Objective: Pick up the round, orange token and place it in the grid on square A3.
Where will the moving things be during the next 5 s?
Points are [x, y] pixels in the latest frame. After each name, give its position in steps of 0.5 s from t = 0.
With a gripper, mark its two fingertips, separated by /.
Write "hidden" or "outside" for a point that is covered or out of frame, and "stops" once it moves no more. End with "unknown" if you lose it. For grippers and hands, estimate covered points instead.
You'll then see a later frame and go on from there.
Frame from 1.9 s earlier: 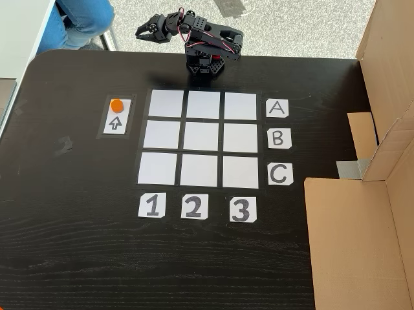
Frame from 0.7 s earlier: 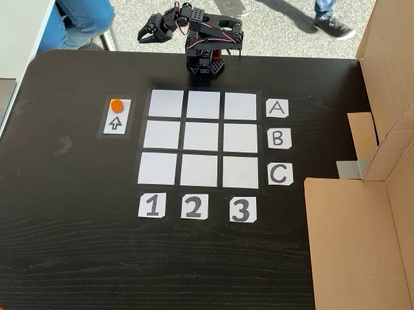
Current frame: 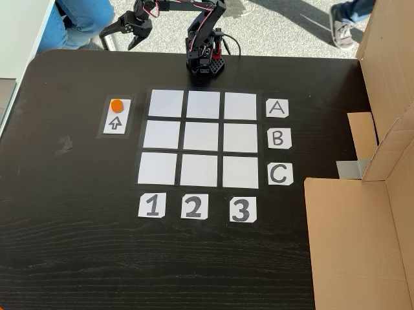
round orange token: [116, 105] [116, 105] [116, 105] [116, 105] [116, 105] [116, 106] [116, 106] [116, 98] [137, 91] [188, 89] [220, 90]
gripper: [128, 50]/[104, 44] [124, 68]/[91, 71] [120, 79]/[92, 93] [123, 89]/[104, 110] [122, 97]/[106, 120] [124, 102]/[109, 126] [118, 109]/[115, 113] [109, 104]/[107, 109] [138, 90]/[141, 95] [192, 93]/[199, 95] [218, 91]/[225, 91]

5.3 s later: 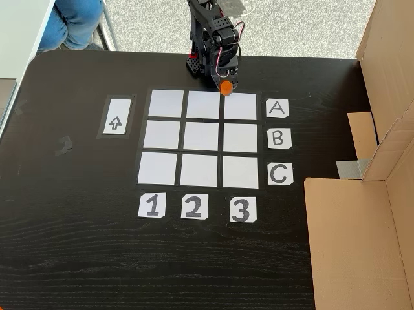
round orange token: [226, 88] [233, 96] [240, 105] stops
gripper: [221, 89]/[228, 89] [227, 93]/[234, 92] [235, 106]/[242, 105] [235, 106]/[250, 105] [235, 106]/[253, 105] [160, 86]/[164, 85] [113, 21]/[113, 21] [134, 24]/[134, 24] [142, 38]/[142, 38] stops

